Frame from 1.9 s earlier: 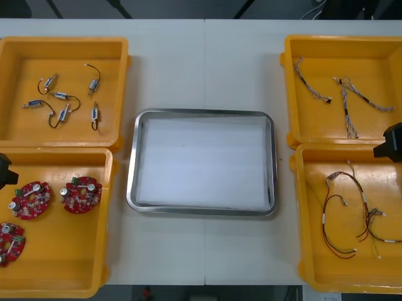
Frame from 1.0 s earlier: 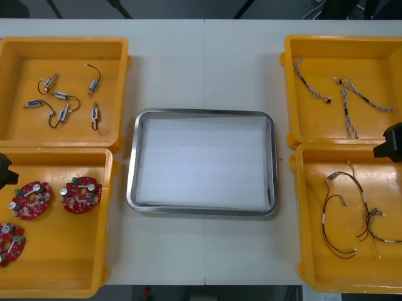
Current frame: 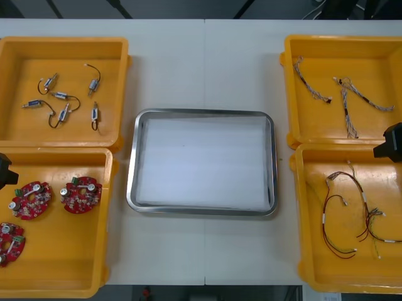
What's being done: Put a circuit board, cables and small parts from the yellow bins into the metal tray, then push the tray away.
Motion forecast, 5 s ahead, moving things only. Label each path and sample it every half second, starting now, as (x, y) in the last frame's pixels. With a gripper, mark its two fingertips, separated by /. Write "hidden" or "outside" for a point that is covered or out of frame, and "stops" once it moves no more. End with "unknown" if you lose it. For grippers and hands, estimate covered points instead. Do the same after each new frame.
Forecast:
left gripper: (18, 174)/(17, 184) (18, 174)/(17, 184) (18, 174)/(17, 184) (18, 174)/(17, 184) (18, 174)/(17, 184) (21, 174)/(19, 183) (19, 174)/(16, 184) (9, 177)/(4, 186) outside outside outside
right gripper: (374, 149)/(374, 157) (374, 149)/(374, 157) (374, 149)/(374, 157) (374, 149)/(374, 157) (372, 154)/(373, 162) (373, 170)/(376, 178) (381, 195)/(387, 203) (389, 214)/(396, 221) outside outside (396, 233)/(394, 248)

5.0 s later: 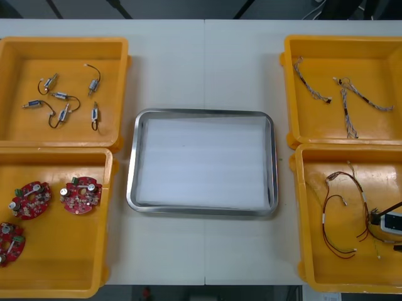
red circuit board: (8, 243) (8, 243) (8, 243) (8, 243) (8, 243) (8, 243) (7, 243) (5, 242) (2, 238) (1, 234) (1, 221)
red, black and yellow cable: (388, 235) (387, 233) (386, 230) (384, 226) (390, 210) (392, 196) (391, 178) (389, 161) (386, 150) (382, 145) (376, 149)
red, black and yellow cable: (360, 202) (360, 202) (360, 202) (359, 201) (364, 190) (365, 182) (359, 185) (351, 194) (348, 199) stops
left gripper: outside outside (10, 218)/(6, 226) (14, 220)/(10, 228) (14, 223)/(10, 231) (18, 226)/(11, 236) (18, 226)/(10, 239) (15, 227)/(9, 238) (14, 228)/(8, 238) outside outside
right gripper: (396, 233)/(394, 248) (395, 234)/(393, 243) (393, 233)/(392, 238) (392, 229)/(391, 234) outside outside outside outside (400, 157)/(401, 161) (394, 156)/(394, 160) (385, 156)/(383, 160)

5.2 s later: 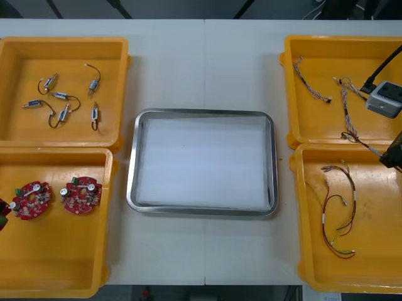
red circuit board: (1, 214) (7, 206) (19, 185) (57, 171) (101, 171) (137, 172) (157, 169) (163, 171) (166, 176) stops
left gripper: outside (20, 185)/(14, 199) (35, 166)/(28, 180) (75, 154)/(66, 168) (118, 154)/(109, 168) (153, 156)/(143, 170) (170, 156)/(160, 168) (174, 160)/(165, 171) (175, 166)/(166, 176) (182, 166)/(163, 177) (166, 149)/(147, 161)

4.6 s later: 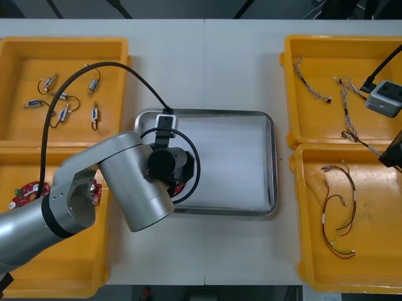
red, black and yellow cable: (373, 150) (372, 151) (371, 152) (337, 158) (276, 164) (241, 175) (229, 185) (227, 187) stops
left gripper: (182, 166)/(163, 177) (159, 142)/(141, 155) (137, 119)/(119, 133) (72, 80)/(44, 88) (34, 58)/(8, 71) (34, 53)/(21, 77) (20, 59)/(12, 83) (22, 68)/(15, 90) (26, 76)/(21, 98) (31, 85)/(27, 106) (34, 90)/(30, 112)
right gripper: (381, 156)/(379, 160) (380, 156)/(378, 160) (378, 157)/(376, 161) (341, 158)/(339, 163) (278, 164)/(276, 170) (244, 175)/(244, 181) (229, 187)/(228, 193) (239, 171)/(239, 181) (254, 150)/(253, 164) (269, 129)/(268, 147) (313, 103)/(308, 123)

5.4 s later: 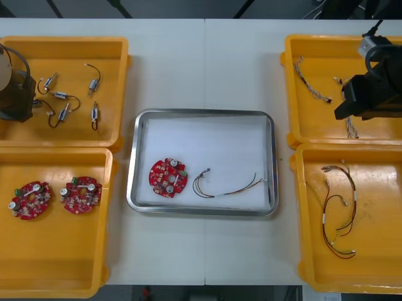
small solenoid with black wire: (38, 105) (38, 105) (35, 105) (35, 105) (29, 105) (13, 90) (23, 80) (72, 85) (121, 95) (142, 115) (159, 132)
left gripper: (35, 94)/(30, 115) (35, 96)/(32, 115) (34, 100)/(31, 107) (34, 100)/(31, 107) (31, 98)/(26, 105) (20, 85)/(12, 93) (32, 77)/(22, 84) (77, 81)/(68, 87) (123, 89)/(116, 95) (144, 108)/(137, 114) (161, 125)/(154, 131)
right gripper: (343, 92)/(336, 116) (383, 80)/(371, 108) (401, 82)/(389, 105) (400, 67)/(391, 90) (393, 69)/(383, 88) (384, 81)/(375, 96) (374, 89)/(366, 102) (370, 95)/(363, 108) (367, 99)/(360, 112) (361, 100)/(355, 112) (361, 102)/(359, 107)

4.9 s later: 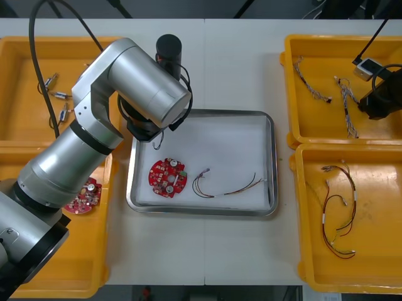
small solenoid with black wire: (158, 129) (164, 140) (166, 142) (167, 141) stops
gray twisted cable: (357, 100) (359, 98) (361, 90) (362, 79) (362, 69) (338, 74) (308, 88) (267, 110) (237, 135) (224, 146) (222, 146)
left gripper: (160, 122)/(153, 129) (166, 133)/(159, 139) (164, 132)/(155, 140) (157, 123)/(141, 134) (150, 114)/(127, 129) (87, 59)/(60, 75) (25, 45)/(1, 59) (18, 44)/(3, 56) (31, 47)/(18, 59) (43, 54)/(31, 68) (53, 66)/(42, 82)
right gripper: (361, 102)/(359, 107) (363, 99)/(361, 104) (367, 90)/(366, 94) (368, 78)/(369, 84) (369, 67)/(372, 73) (344, 72)/(348, 79) (315, 86)/(317, 93) (275, 107)/(275, 112) (244, 133)/(244, 138) (233, 142)/(232, 150) (234, 140)/(233, 153)

